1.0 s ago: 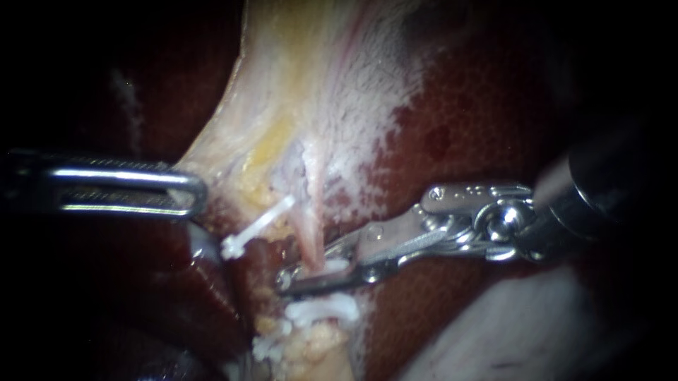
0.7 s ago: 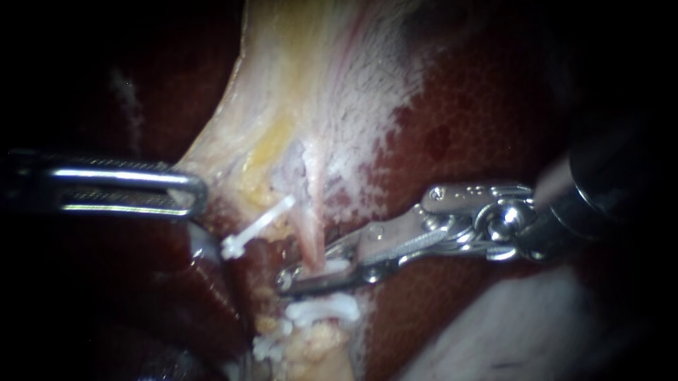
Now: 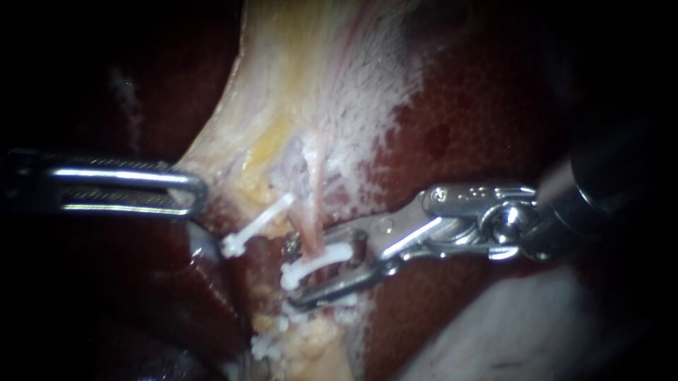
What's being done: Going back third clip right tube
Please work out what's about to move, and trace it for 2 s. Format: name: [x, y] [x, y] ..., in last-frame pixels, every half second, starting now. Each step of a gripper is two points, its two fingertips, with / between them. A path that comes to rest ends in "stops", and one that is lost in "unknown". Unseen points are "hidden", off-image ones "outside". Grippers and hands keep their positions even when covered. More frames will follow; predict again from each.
left gripper: [206, 200]/[201, 188] [206, 200]/[201, 188] [201, 192]/[197, 181] [217, 198]/[213, 188] [239, 213]/[235, 203]
right gripper: [289, 243]/[291, 303] [328, 216]/[329, 278] [403, 197]/[412, 270] [409, 194]/[419, 268] [413, 194]/[423, 269]

